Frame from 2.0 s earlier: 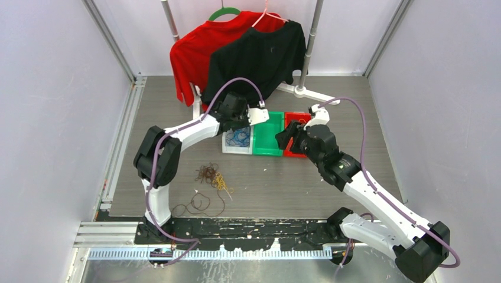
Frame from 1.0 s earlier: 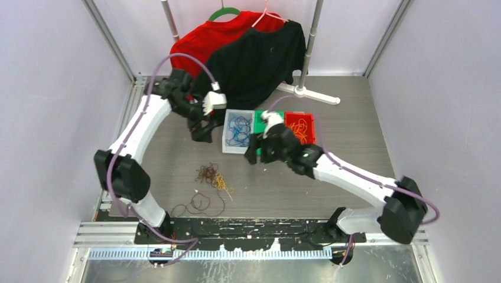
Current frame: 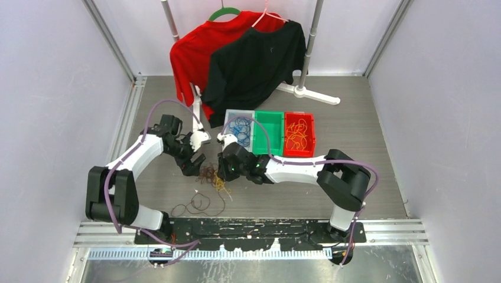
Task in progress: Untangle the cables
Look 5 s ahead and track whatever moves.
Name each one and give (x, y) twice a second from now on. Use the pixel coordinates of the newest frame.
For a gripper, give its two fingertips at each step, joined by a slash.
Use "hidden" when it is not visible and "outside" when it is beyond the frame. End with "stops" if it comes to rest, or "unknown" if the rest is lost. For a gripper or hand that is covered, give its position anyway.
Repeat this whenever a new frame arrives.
yellow cable: (221, 184) (229, 177) (230, 175) (223, 175) (213, 172) (211, 171) (209, 169) (208, 165) (210, 159) (210, 157) (214, 146)
brown cable: (207, 174) (216, 173) (223, 174) (221, 178) (212, 179) (210, 179) (208, 185) stops
robot's left gripper: (192, 159)/(199, 174) (196, 158)/(200, 164) (189, 151)/(196, 163) (198, 142)/(201, 163) (206, 156)/(205, 176) (207, 158)/(206, 170) (207, 163)/(207, 164) (206, 158)/(206, 159) (206, 148)/(206, 148) (207, 147)/(207, 148) (205, 140)/(210, 154)
robot's right gripper: (218, 175)/(220, 174) (231, 169)/(231, 169) (236, 168)/(237, 167) (221, 168)/(221, 167) (210, 164)/(210, 163) (208, 165)/(209, 164) (208, 166)/(209, 166) (210, 168)/(218, 166) (221, 163)/(230, 159) (218, 160)/(229, 149) (216, 148)/(216, 148)

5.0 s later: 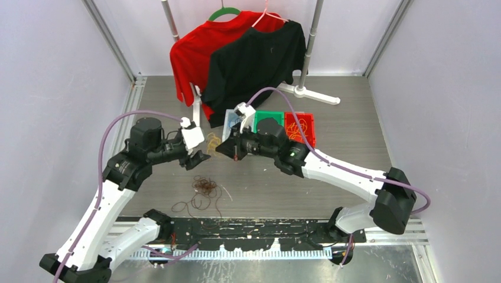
yellow cable: (214, 145) (281, 136) (296, 135) stops
brown cable: (205, 187) (205, 187) (205, 187) (205, 187) (205, 187) (204, 182) (204, 159) (209, 158) stops
brown cable: (200, 199) (200, 199) (200, 199) (200, 199) (200, 198) (201, 196) (202, 187) stops
robot's left gripper: (204, 139)/(211, 155) (199, 143)/(208, 167) (192, 152)/(201, 174) (188, 165)/(194, 183) (194, 174)/(198, 183) (193, 177)/(193, 177) (202, 149)/(202, 150) (207, 148)/(207, 149) (208, 147)/(209, 148) (212, 152)/(212, 152) (213, 139)/(213, 140)
robot's right gripper: (217, 147)/(218, 147) (284, 131)/(285, 131) (302, 136)/(309, 137) (276, 132)/(285, 132) (266, 160)/(273, 159) (267, 156)/(270, 156) (236, 150)/(248, 147) (216, 151)/(226, 146) (209, 150)/(221, 144) (203, 146)/(215, 141) (205, 155)/(215, 151)

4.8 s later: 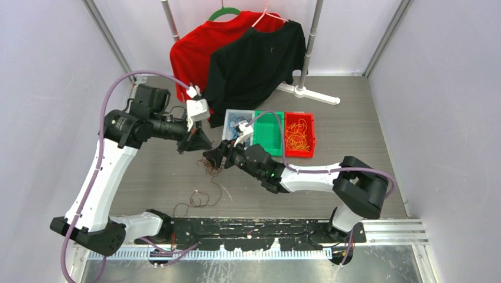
brown cable: (210, 163) (213, 157) (206, 151) (202, 142) (192, 117) (171, 83) (169, 77) (162, 73) (149, 45) (154, 69) (193, 101)
robot's left gripper: (212, 146)/(212, 146) (210, 126)/(211, 126) (197, 95)/(197, 96) (185, 73)/(185, 73) (157, 25)/(158, 26) outside outside outside outside outside (170, 38)/(170, 39)
robot's right gripper: (204, 153)/(216, 148) (207, 160)/(217, 157) (206, 169)/(216, 165) (207, 171)/(217, 167) (214, 174)/(225, 170) (220, 181)/(232, 176) (194, 161)/(210, 147) (182, 161)/(194, 148) (202, 172)/(203, 171) (194, 175)/(208, 164) (193, 164)/(208, 150)

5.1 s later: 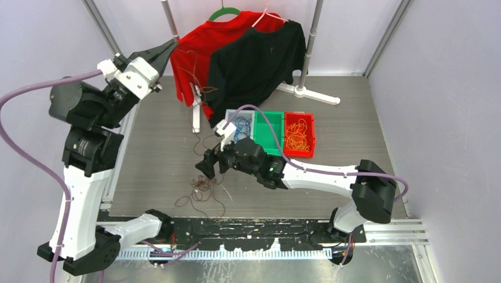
brown cable: (199, 106) (219, 106) (257, 118) (266, 125) (271, 128) (269, 130) (269, 132) stops
robot's left gripper: (175, 40)/(176, 41) (213, 52)/(213, 52) (255, 65)/(255, 65) (274, 66)/(274, 67) (280, 68)/(280, 69) (272, 88)/(272, 89) (273, 96)/(273, 97) (272, 106)/(272, 107) (268, 114)/(269, 114) (268, 112)/(270, 118) (259, 100)/(267, 120)
robot's right gripper: (196, 164)/(212, 150) (232, 162)/(250, 153) (265, 151)/(285, 148) (279, 151)/(300, 151) (284, 150)/(305, 151) (287, 151)/(308, 154) (291, 151)/(311, 155) (294, 150)/(315, 154) (294, 145)/(311, 152) (294, 145)/(310, 152) (283, 146)/(300, 150)

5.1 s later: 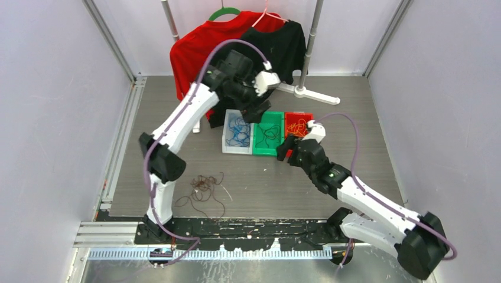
brown cable: (202, 193) (202, 193) (202, 193) (202, 193) (202, 193) (203, 192) (204, 183) (208, 169) (212, 169) (212, 167) (219, 161)
robot's left gripper: (252, 101)/(260, 121) (188, 162)/(193, 176) (191, 172)/(194, 182) (196, 175)/(199, 182) (197, 176)/(198, 184) (200, 177)/(200, 177) (199, 168)/(199, 168) (204, 151)/(204, 152) (205, 154)/(205, 155) (203, 145)/(204, 146) (194, 131)/(194, 132)
robot's right gripper: (277, 149)/(295, 152) (247, 172)/(262, 168) (247, 170)/(260, 167) (252, 169)/(263, 167) (252, 169)/(262, 167) (252, 168)/(260, 167) (246, 167)/(257, 165) (212, 156)/(226, 146) (205, 156)/(218, 145) (215, 160)/(225, 153) (236, 164)/(239, 163)

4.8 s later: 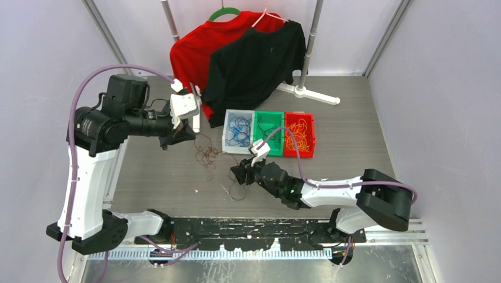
brown cable: (218, 163) (221, 156) (231, 165) (235, 177) (218, 185) (215, 191) (225, 184) (225, 173) (223, 171) (219, 167) (214, 158)
robot's left gripper: (196, 136)/(197, 136) (187, 118)/(187, 119) (159, 60)/(159, 61) (181, 102)/(191, 119) (212, 149)/(213, 167) (214, 167)/(214, 173) (216, 159)/(216, 160) (216, 144)/(217, 145) (219, 141)/(219, 142) (221, 132)/(221, 133) (212, 113)/(212, 114)
robot's right gripper: (231, 167)/(240, 162) (244, 167)/(244, 167) (247, 169)/(247, 168) (242, 170)/(243, 170) (218, 169)/(218, 168) (213, 173)/(214, 173) (209, 176)/(214, 170) (238, 148)/(245, 136) (219, 158)/(227, 145) (205, 156)/(210, 149) (208, 166)/(214, 161)

